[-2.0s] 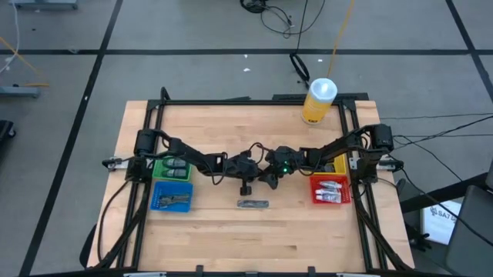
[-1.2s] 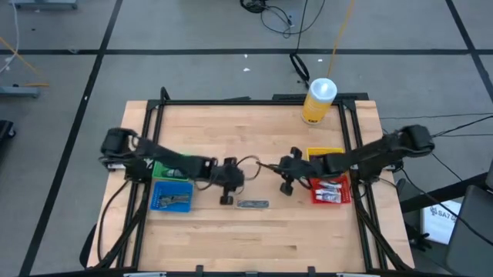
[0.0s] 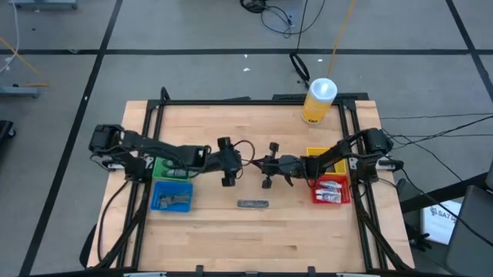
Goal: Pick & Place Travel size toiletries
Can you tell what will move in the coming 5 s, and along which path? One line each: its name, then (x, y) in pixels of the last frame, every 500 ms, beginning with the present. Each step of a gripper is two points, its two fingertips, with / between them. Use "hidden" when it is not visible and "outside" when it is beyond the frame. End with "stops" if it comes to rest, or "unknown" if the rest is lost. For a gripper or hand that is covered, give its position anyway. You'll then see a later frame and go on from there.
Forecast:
black comb: (249, 162) (248, 165) (248, 167) (238, 170) (202, 183) (176, 197) (176, 199) stops
robot's left gripper: (241, 151)/(243, 165) (245, 161)/(245, 166) (247, 166)/(247, 167) (228, 163)/(228, 163) (178, 198)/(178, 198) (166, 195)/(166, 196) (168, 194)/(172, 197) (189, 175)/(195, 183) (231, 173)/(232, 186) (253, 194)/(252, 203) (252, 197)/(252, 197)
robot's right gripper: (251, 162)/(251, 162) (251, 164)/(251, 164) (251, 166)/(252, 166) (252, 174)/(253, 165) (257, 176)/(259, 166) (260, 181)/(261, 171) (259, 178)/(261, 168) (259, 178)/(261, 168) (258, 183)/(258, 173) (259, 205)/(256, 194) (263, 214)/(258, 202)

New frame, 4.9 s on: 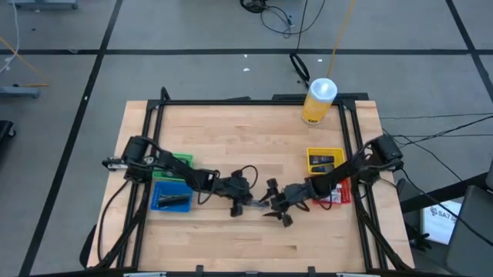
robot's right gripper: (262, 216)/(258, 204) (264, 211)/(260, 198) (263, 198)/(262, 186) (261, 197)/(260, 187) (261, 198)/(260, 195) (261, 199)/(260, 194) (261, 199)/(257, 189) (259, 197)/(257, 191) (260, 198)/(258, 192) (259, 197)/(258, 192) (262, 205)/(260, 198)

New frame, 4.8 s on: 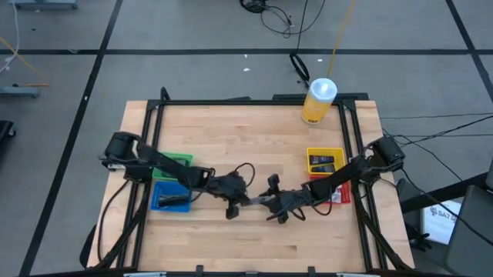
gray plastic-wrapped comb: (255, 201) (255, 201) (254, 200) (256, 197) (257, 196) (257, 199) (256, 201) (253, 201) (249, 199) (246, 196) (229, 199)
robot's left gripper: (251, 200)/(251, 201) (249, 196)/(249, 196) (254, 199)/(254, 199) (255, 202)/(255, 203) (257, 200)/(257, 201) (258, 199)/(258, 200) (258, 202)/(258, 202) (244, 189)/(244, 189) (244, 205)/(243, 212) (239, 193)/(240, 205) (243, 197)/(243, 198)
robot's right gripper: (259, 202)/(258, 196) (261, 206)/(259, 195) (260, 202)/(259, 192) (258, 196)/(257, 188) (260, 204)/(258, 198) (259, 209)/(256, 198) (257, 203)/(256, 198) (253, 201)/(253, 201) (246, 199)/(246, 199) (246, 195)/(246, 195) (246, 195)/(246, 195)

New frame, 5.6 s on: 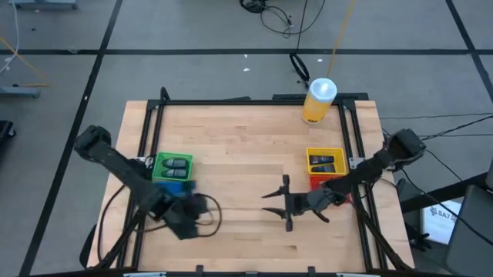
gray plastic-wrapped comb: (197, 205) (173, 200) stops
robot's left gripper: (214, 208)/(214, 208) (164, 207)/(164, 208) (164, 196)/(164, 197) (163, 189)/(168, 194) (179, 166)/(184, 175) (213, 187)/(213, 192) (225, 173)/(225, 174) (226, 155)/(226, 155) (199, 158)/(199, 158) (197, 156)/(197, 158) (192, 171)/(192, 172)
robot's right gripper: (262, 205)/(262, 196) (269, 206)/(268, 197) (269, 207)/(268, 197) (269, 207)/(268, 197) (266, 202)/(265, 193) (277, 181)/(277, 181) (306, 170)/(306, 169) stops

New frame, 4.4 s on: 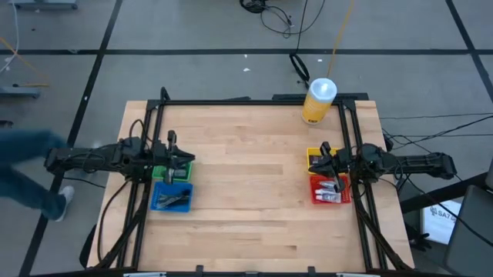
robot's left gripper: (197, 156)/(197, 158) (192, 171)/(191, 173) (193, 168)/(193, 169) stops
robot's right gripper: (309, 170)/(309, 170) (309, 170)/(309, 170) (309, 170)/(309, 170) (309, 170)/(309, 170) (309, 170)/(309, 170) (309, 171)/(309, 170) (311, 167)/(311, 166) (310, 153)/(310, 153) (309, 159)/(309, 159) stops

